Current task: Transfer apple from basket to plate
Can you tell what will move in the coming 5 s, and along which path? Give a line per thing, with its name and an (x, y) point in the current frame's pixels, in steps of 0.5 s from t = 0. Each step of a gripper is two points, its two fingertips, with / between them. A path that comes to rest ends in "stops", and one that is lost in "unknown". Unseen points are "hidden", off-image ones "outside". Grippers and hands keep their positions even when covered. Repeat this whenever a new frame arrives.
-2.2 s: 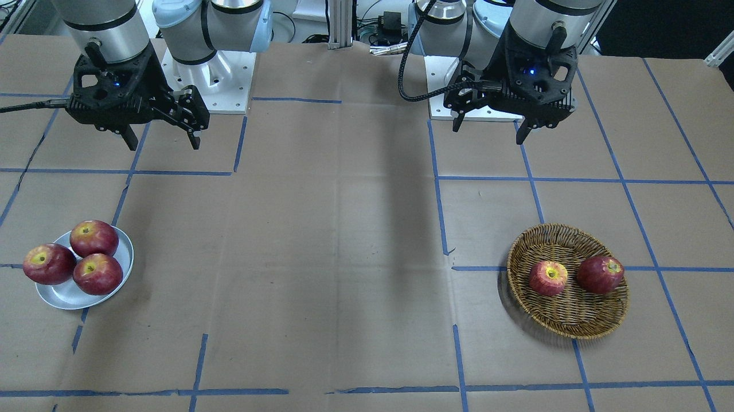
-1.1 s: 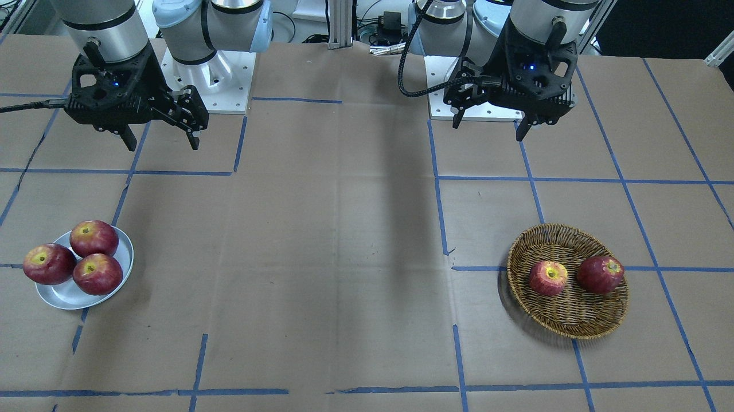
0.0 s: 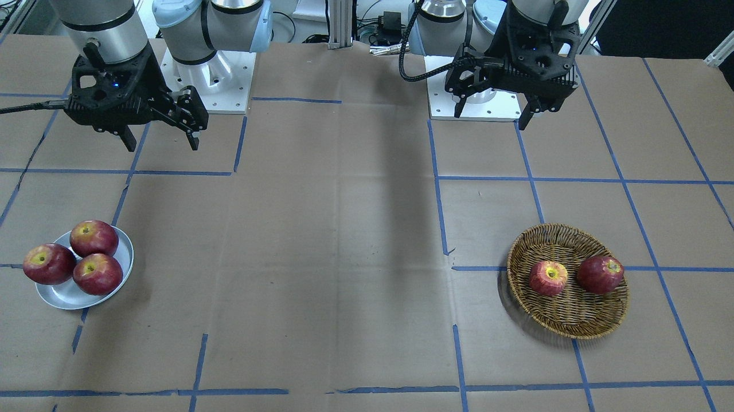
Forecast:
red-yellow apple: (549, 278) (549, 278) (549, 278) (549, 278) (549, 278) (549, 278) (549, 278) (549, 278) (549, 278) (488, 275) (420, 272)
robot's left gripper: (518, 127)/(460, 115) (527, 154)/(473, 139) (538, 202)/(493, 186) (541, 228)/(498, 212) (562, 250)/(520, 234) (570, 271)/(528, 255) (567, 278)/(526, 262) (558, 279)/(522, 264) (552, 280)/(528, 270) (547, 266)/(520, 257) (451, 256)/(425, 250)

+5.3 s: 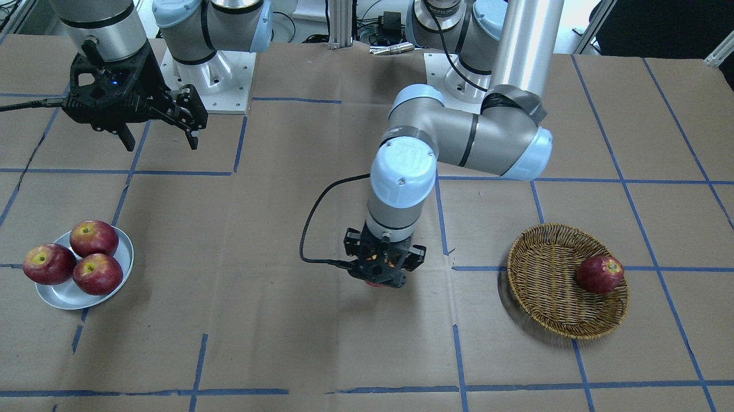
red-yellow apple: (377, 270) (358, 269) (338, 267) stops
robot's left gripper: (393, 268)/(368, 261) (342, 276)/(319, 269) (344, 269)/(321, 262) (346, 268)/(319, 259) (357, 267)/(317, 255) (406, 216)/(356, 205) (445, 134)/(386, 123) (512, 137)/(451, 128) (517, 152)/(459, 145) (510, 154)/(453, 147) (507, 157)/(450, 150)
robot's right gripper: (193, 147)/(135, 148) (193, 147)/(135, 148) (193, 147)/(135, 148) (193, 147)/(135, 148) (193, 147)/(135, 148) (192, 148)/(135, 149) (195, 154)/(138, 155) (239, 174)/(184, 174) (312, 211)/(262, 210) (347, 244)/(302, 242) (352, 261)/(311, 259)

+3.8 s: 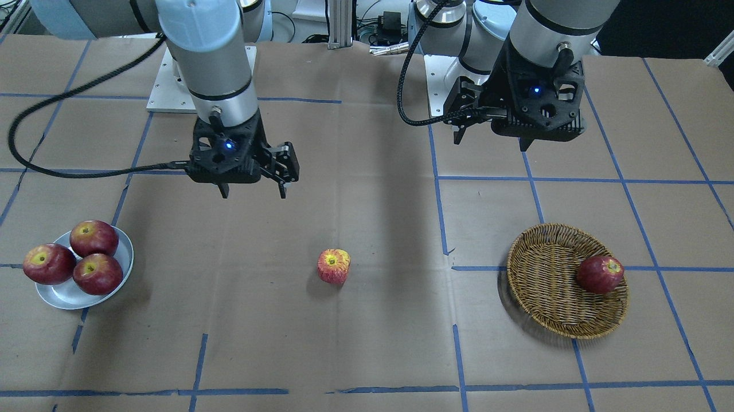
red-yellow apple: (334, 267) (334, 267) (334, 267) (334, 267) (290, 267) (224, 265) (110, 255) (64, 245) (42, 240) (48, 243) (54, 246)
robot's left gripper: (519, 147)/(460, 140) (514, 153)/(456, 146) (507, 156)/(451, 149) stops
robot's right gripper: (282, 195)/(230, 195) (337, 229)/(291, 228) (352, 256)/(310, 255) (351, 262)/(312, 261) (329, 269)/(304, 268) (242, 258)/(213, 258) (118, 248)/(85, 250) (52, 235)/(20, 240) (69, 235)/(40, 240) (77, 239)/(48, 243) (71, 243)/(42, 247)

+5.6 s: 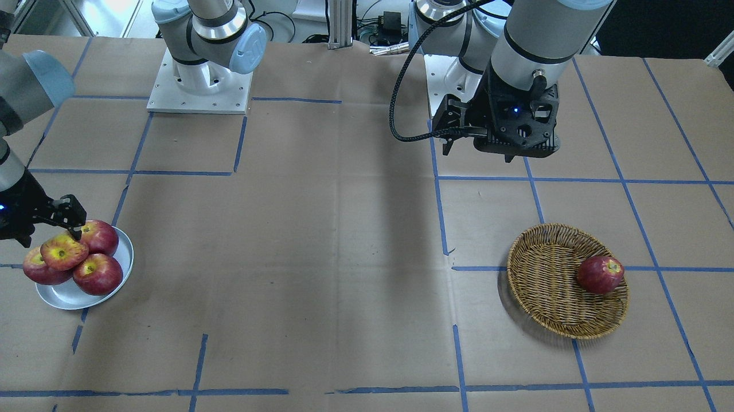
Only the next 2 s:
robot's right gripper: (74, 239)/(30, 245) (65, 234)/(7, 241) (84, 203)/(22, 209) (174, 168)/(117, 167) (209, 158)/(152, 158)

